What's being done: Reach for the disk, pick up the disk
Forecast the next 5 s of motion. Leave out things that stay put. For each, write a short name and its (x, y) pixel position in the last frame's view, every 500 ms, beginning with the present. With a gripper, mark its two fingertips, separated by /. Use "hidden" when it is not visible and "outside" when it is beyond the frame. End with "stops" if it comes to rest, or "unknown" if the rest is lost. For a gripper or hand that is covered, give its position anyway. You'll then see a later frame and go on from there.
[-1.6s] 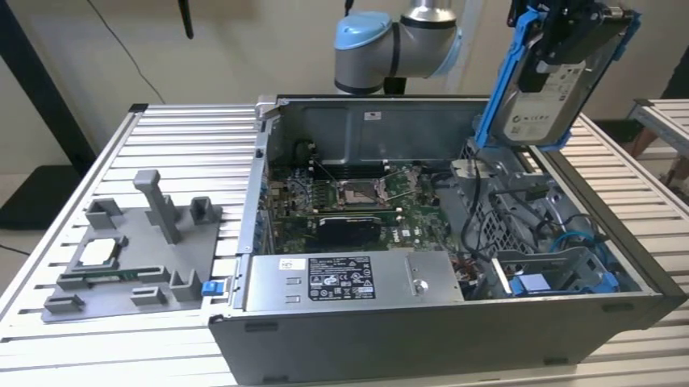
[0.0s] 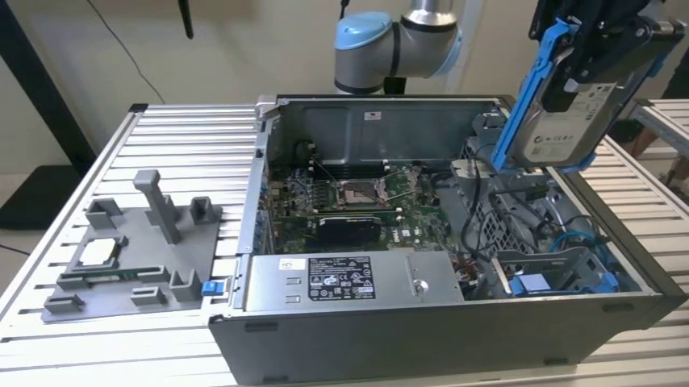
hard disk in blue caddy: (577, 97) (587, 104) (596, 111) (609, 123) (619, 135) (625, 146) (622, 157) (618, 166) (614, 176) (611, 181) (609, 185)
gripper: (545, 103)/(545, 103) (552, 108)/(552, 108) (562, 117)/(562, 117) (575, 130)/(575, 130) (586, 142)/(586, 142) (590, 153)/(590, 153) (588, 164)/(588, 164) (585, 174)/(585, 174) (581, 182)/(581, 182) (577, 190)/(577, 190) (575, 194)/(575, 194)

